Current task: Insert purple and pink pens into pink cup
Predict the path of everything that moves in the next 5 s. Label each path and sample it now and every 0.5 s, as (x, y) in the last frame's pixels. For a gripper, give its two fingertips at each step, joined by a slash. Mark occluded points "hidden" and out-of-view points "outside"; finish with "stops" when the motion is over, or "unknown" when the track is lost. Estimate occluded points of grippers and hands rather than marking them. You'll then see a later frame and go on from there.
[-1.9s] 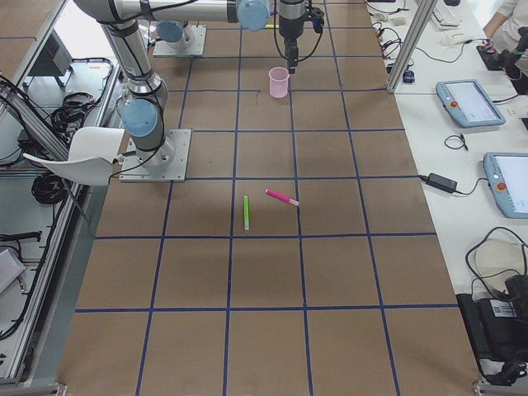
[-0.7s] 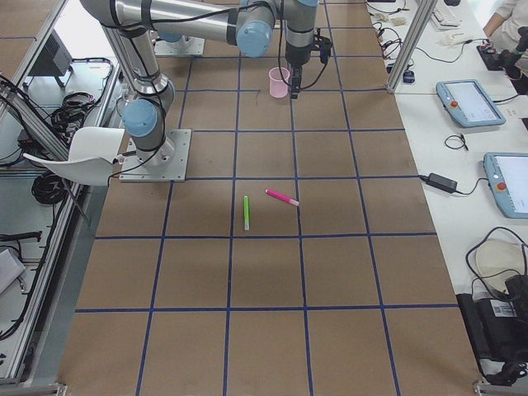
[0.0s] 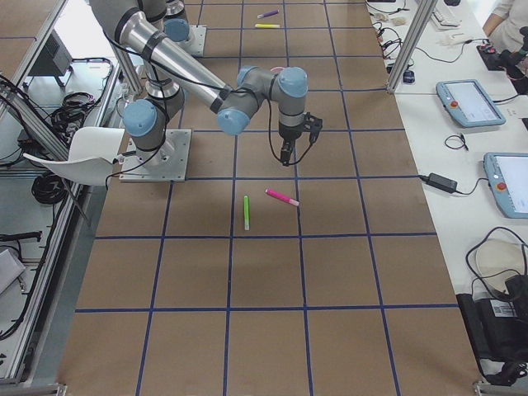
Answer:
pink pen: (282, 197) (282, 197) (282, 197) (282, 197) (282, 197) (280, 180) (280, 146) (282, 107) (284, 69) (281, 74) (279, 78)
right gripper: (285, 166)/(287, 160) (277, 179)/(280, 172) (270, 191)/(274, 185) (266, 196)/(270, 191) (266, 194)/(269, 191) (264, 176)/(266, 174) (266, 142)/(268, 139) (273, 100)/(275, 99) (280, 61)/(282, 60) (279, 64)/(281, 63) (278, 66)/(281, 65)

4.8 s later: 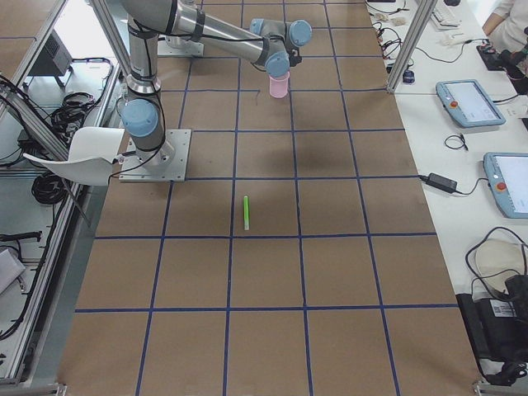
right gripper: (278, 65)/(280, 64) (277, 67)/(282, 65) (279, 69)/(285, 67) (286, 73)/(290, 69) (293, 76)/(294, 71) (297, 77)/(297, 71) stops

